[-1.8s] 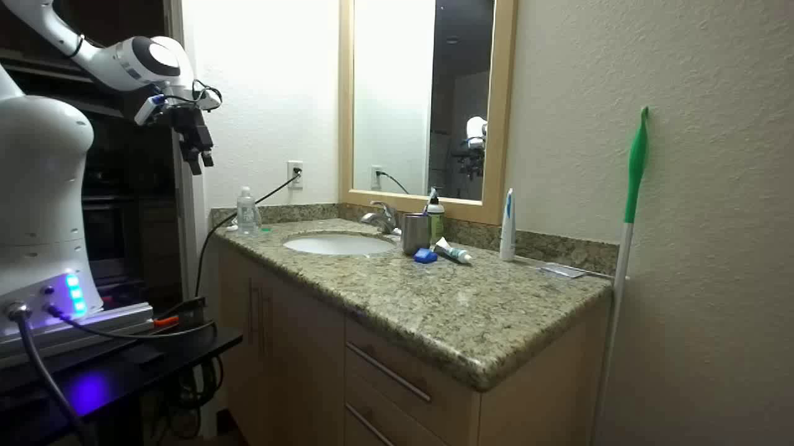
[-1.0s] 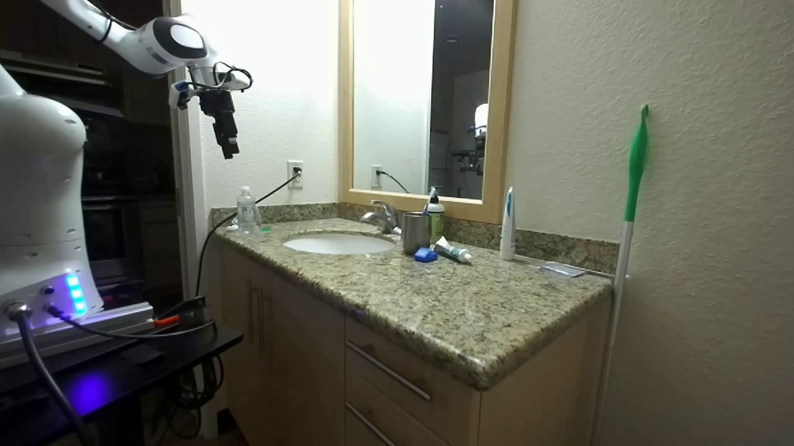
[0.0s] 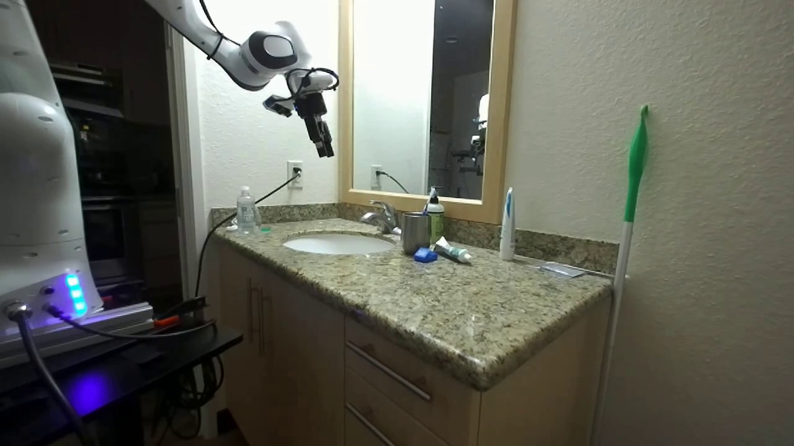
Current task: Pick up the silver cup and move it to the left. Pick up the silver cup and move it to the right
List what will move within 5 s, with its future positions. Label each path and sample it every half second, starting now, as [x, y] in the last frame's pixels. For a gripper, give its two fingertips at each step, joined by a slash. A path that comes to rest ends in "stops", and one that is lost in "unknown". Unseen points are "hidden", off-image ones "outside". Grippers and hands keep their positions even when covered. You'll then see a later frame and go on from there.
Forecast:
silver cup: [416, 234] [416, 234] [416, 234] [416, 234] [415, 234] [415, 234] [411, 233] [395, 216] [367, 200] [335, 187] [303, 177]
blue and white toothbrush: [422, 219] [422, 219] [422, 219] [422, 219] [421, 219] [421, 219] [417, 218] [398, 202] [368, 186] [335, 174] [301, 165]
gripper: [325, 157]/[331, 157] [360, 165]/[372, 163] [395, 187]/[412, 183] [393, 201]/[414, 200] [390, 207]/[411, 207] [389, 225]/[410, 225] [393, 228]/[403, 228] [389, 221]/[391, 221] [355, 175]/[356, 175] [334, 166]/[335, 167] [298, 174]/[299, 175]

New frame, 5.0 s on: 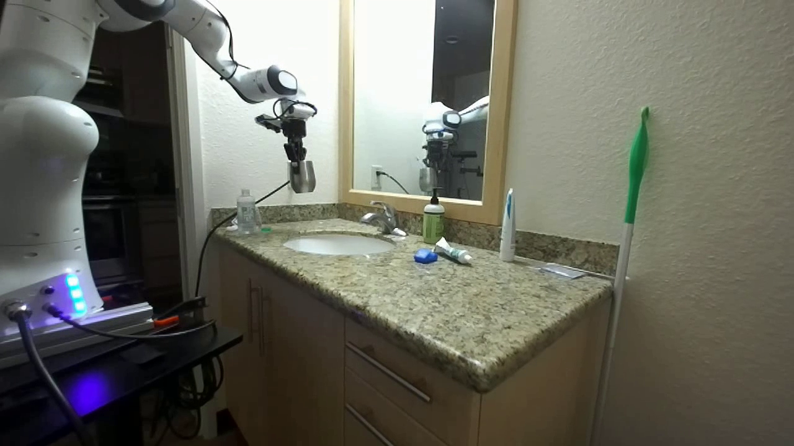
silver cup: [303, 177] [312, 178] [321, 178] [327, 184] [327, 200] [333, 208] [339, 214] stops
blue and white toothbrush: [301, 165] [312, 166] [322, 168] [329, 174] [330, 191] [336, 198] [342, 204] stops
gripper: [298, 174]/[299, 175] [301, 172]/[302, 172] [308, 178]/[309, 178] [320, 179]/[322, 179] [318, 198]/[320, 198] [320, 208]/[321, 208] [330, 211]/[333, 211] [320, 198]/[333, 198] [314, 149]/[333, 147] [315, 86]/[334, 79] [313, 64]/[332, 57]

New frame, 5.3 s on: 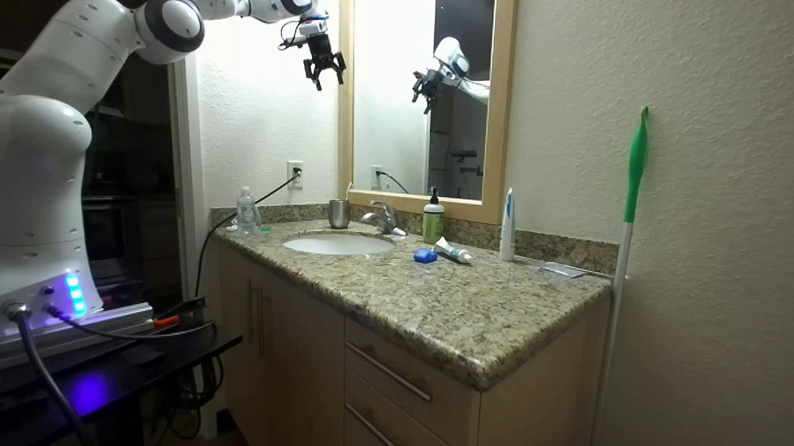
silver cup: [339, 214] [339, 214] [339, 214] [339, 214] [339, 214] [339, 214] [339, 214] [339, 212] [347, 194] [372, 165] [396, 163]
blue and white toothbrush: [344, 204] [344, 204] [344, 204] [344, 204] [344, 204] [344, 204] [344, 204] [344, 202] [352, 184] [377, 153] [401, 151]
gripper: [322, 91]/[341, 85] [321, 159]/[341, 159] [314, 175]/[335, 179] [318, 193]/[337, 193] [319, 199]/[338, 199] [319, 204]/[338, 204] [321, 208]/[335, 208] [328, 209]/[331, 209] [335, 190]/[336, 190] [361, 150]/[363, 150] [383, 158]/[385, 158]

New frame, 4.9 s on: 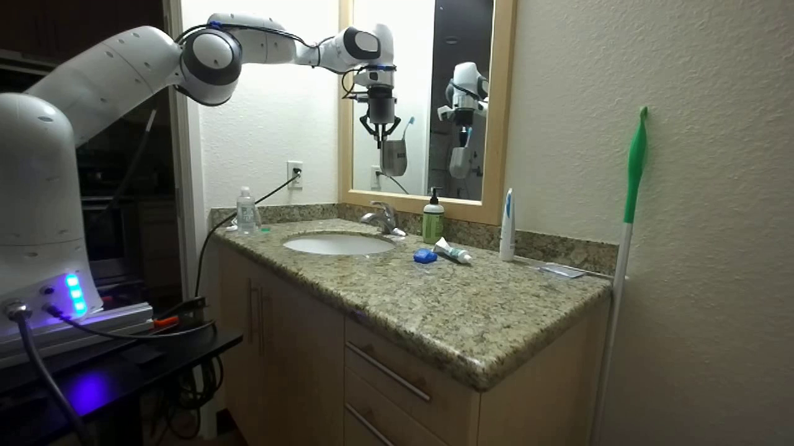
silver cup: [395, 157] [400, 180] [405, 203] [419, 221] [421, 221] [408, 208] [398, 205] [404, 216] [420, 216] [415, 219] [418, 226]
blue and white toothbrush: [399, 145] [405, 167] [411, 189] [424, 206] [425, 207] [411, 195] [403, 191] [409, 203] [425, 201] [420, 205] [423, 213]
gripper: [380, 149]/[382, 149] [387, 186]/[389, 186] [392, 196]/[394, 197] [405, 213]/[406, 213] [414, 216]/[415, 216] [397, 198]/[398, 199] [385, 190]/[386, 190] [394, 208]/[396, 208] [408, 206]/[409, 207] [403, 209]/[404, 209] [408, 219]/[409, 220]

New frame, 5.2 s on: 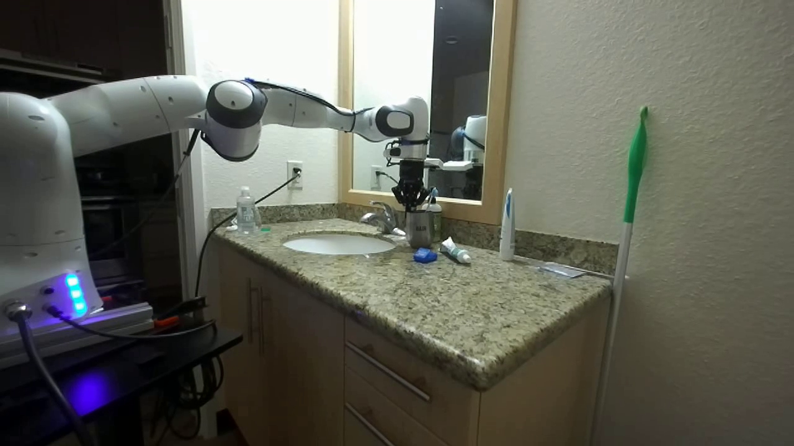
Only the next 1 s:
gripper: [409, 219]/[410, 219] [405, 218]/[415, 218] [396, 187]/[418, 187]

